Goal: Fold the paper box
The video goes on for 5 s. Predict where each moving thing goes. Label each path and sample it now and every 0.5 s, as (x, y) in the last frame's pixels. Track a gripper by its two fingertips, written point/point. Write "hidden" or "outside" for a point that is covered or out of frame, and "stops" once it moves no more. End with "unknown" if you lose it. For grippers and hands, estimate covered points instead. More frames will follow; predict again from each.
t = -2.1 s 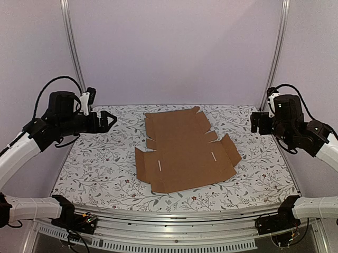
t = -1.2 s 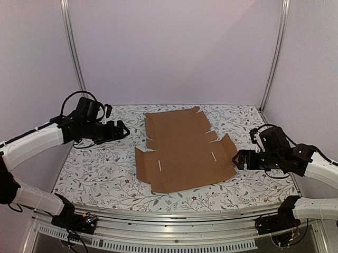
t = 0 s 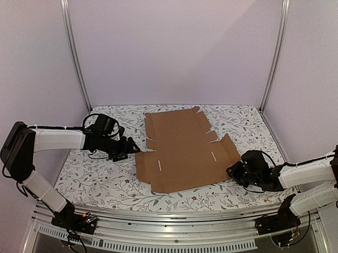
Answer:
brown cardboard box: (185, 150) (183, 146) (176, 142) (168, 152) (168, 152) (167, 154) (166, 157) (166, 158) (165, 160) (170, 158) (178, 146)
robot's left gripper: (128, 157)/(140, 151) (118, 142)/(131, 137) (109, 116)/(124, 112) (112, 105)/(127, 104) (131, 83)/(143, 94) (161, 81)/(163, 101) (184, 81)/(181, 101) (192, 98)/(188, 113) (196, 106)/(194, 113) (196, 108)/(196, 108) (190, 89)/(190, 89)
robot's right gripper: (227, 170)/(231, 173) (226, 165)/(226, 165) (220, 140)/(220, 140) (219, 131)/(219, 131) (219, 126)/(219, 126) (217, 128)/(217, 128) (217, 128)/(217, 128) (216, 128)/(216, 128) (216, 129)/(216, 129) (218, 125)/(218, 125) (228, 117)/(243, 106)

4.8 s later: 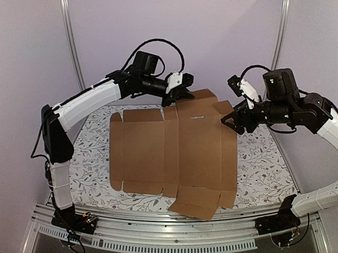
brown cardboard box: (177, 153) (181, 132) (179, 139) (179, 147) (179, 156) (179, 159) (179, 161) (177, 162) (172, 167) (169, 173) (170, 173)
robot's left gripper: (193, 97)/(193, 97) (176, 73)/(176, 74) (155, 82)/(155, 82) (145, 95)/(145, 95) (137, 110)/(137, 110) (137, 117)/(137, 117) (137, 117)/(137, 117) (136, 117)/(136, 117) (133, 118)/(138, 120) (113, 127)/(123, 126) (117, 154)/(126, 152)
robot's right gripper: (222, 121)/(234, 110) (240, 112)/(258, 104) (227, 108)/(244, 100) (221, 100)/(233, 94) (218, 111)/(224, 105) (214, 116)/(218, 110) (212, 116)/(214, 111) (209, 117)/(210, 116) (206, 125)/(206, 125) (205, 132)/(205, 132) (205, 131)/(205, 131)

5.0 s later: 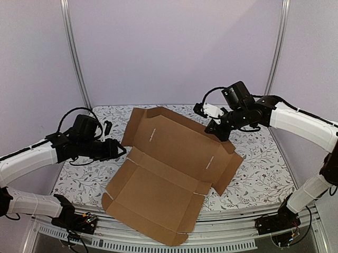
brown cardboard box: (170, 173) (170, 174) (170, 174) (169, 174) (169, 174) (168, 175) (168, 174) (167, 175) (167, 178) (165, 181) (164, 184)
robot's left gripper: (117, 154)/(126, 152) (120, 162)/(129, 160) (129, 149)/(136, 147) (130, 150)/(137, 148) (126, 147)/(133, 145) (129, 152)/(137, 151) (134, 153)/(141, 152) (137, 151)/(145, 152) (140, 153)/(148, 156) (147, 156)/(156, 160) (150, 164)/(158, 169)
robot's right gripper: (205, 131)/(205, 131) (206, 132)/(206, 132) (207, 134)/(207, 134) (208, 135)/(208, 135) (207, 135)/(207, 135) (207, 136)/(207, 136) (208, 136)/(208, 136) (208, 137)/(208, 137) (209, 139)/(209, 139) (209, 143)/(209, 143) (207, 148)/(207, 148)

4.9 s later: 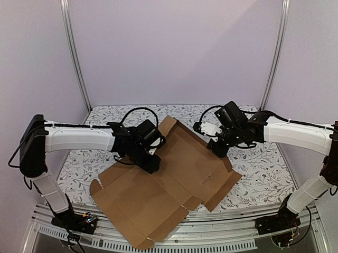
brown cardboard box: (164, 183) (164, 185) (167, 189) (174, 193) (180, 192) (182, 188) (184, 187) (186, 189) (186, 194) (185, 198) (184, 197)
robot's left gripper: (150, 164)/(158, 169) (148, 161)/(156, 166) (134, 147)/(144, 152) (113, 138)/(124, 142) (109, 143)/(118, 143) (122, 146)/(130, 145) (137, 150)/(143, 150) (143, 154)/(149, 154) (143, 160)/(149, 161) (142, 165)/(148, 167) (145, 168)/(151, 171)
robot's right gripper: (207, 148)/(207, 148) (207, 148)/(207, 148) (207, 153)/(207, 153) (204, 152)/(204, 152) (202, 145)/(202, 145) (202, 140)/(202, 140) (204, 139)/(204, 139) (205, 142)/(205, 142) (205, 152)/(205, 152) (205, 154)/(205, 154) (204, 158)/(204, 158)

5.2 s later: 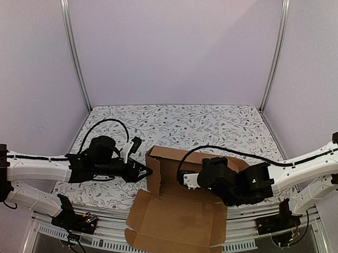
brown cardboard box: (184, 197) (182, 198) (179, 196) (178, 194) (177, 194) (176, 193) (176, 193) (176, 192) (175, 192) (175, 193) (174, 195)
robot's left gripper: (146, 168)/(152, 172) (148, 169)/(155, 174) (149, 165)/(156, 171) (153, 163)/(156, 165) (158, 159)/(158, 160) (158, 156)/(164, 161) (160, 155)/(168, 160) (164, 155)/(164, 155) (163, 155)/(168, 159) (163, 155)/(165, 156) (163, 157)/(163, 157)
robot's right gripper: (203, 161)/(203, 161) (202, 163)/(202, 163) (202, 162)/(202, 162) (201, 163)/(201, 163) (203, 164)/(203, 164) (200, 165)/(200, 165) (200, 166)/(200, 166) (199, 167)/(199, 167) (198, 167)/(198, 167) (196, 168)/(197, 168) (188, 180)/(196, 164)

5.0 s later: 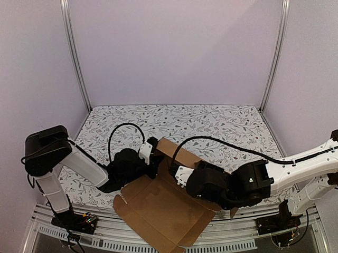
brown cardboard box: (174, 195) (177, 197) (182, 197) (184, 199) stops
robot's left gripper: (163, 157)/(163, 157) (167, 158)/(167, 159) (174, 158)/(175, 158) (177, 157)/(177, 157) (170, 157)/(175, 162) (168, 164)/(173, 169) (173, 160)/(178, 165) (177, 161)/(177, 161) (176, 153)/(181, 159) (178, 146)/(180, 148) (177, 145)/(181, 149)
robot's right gripper: (189, 179)/(196, 165) (176, 160)/(190, 138) (182, 128)/(182, 128) (173, 138)/(173, 138) (171, 140)/(171, 140) (172, 140)/(172, 140) (173, 141)/(173, 141) stops

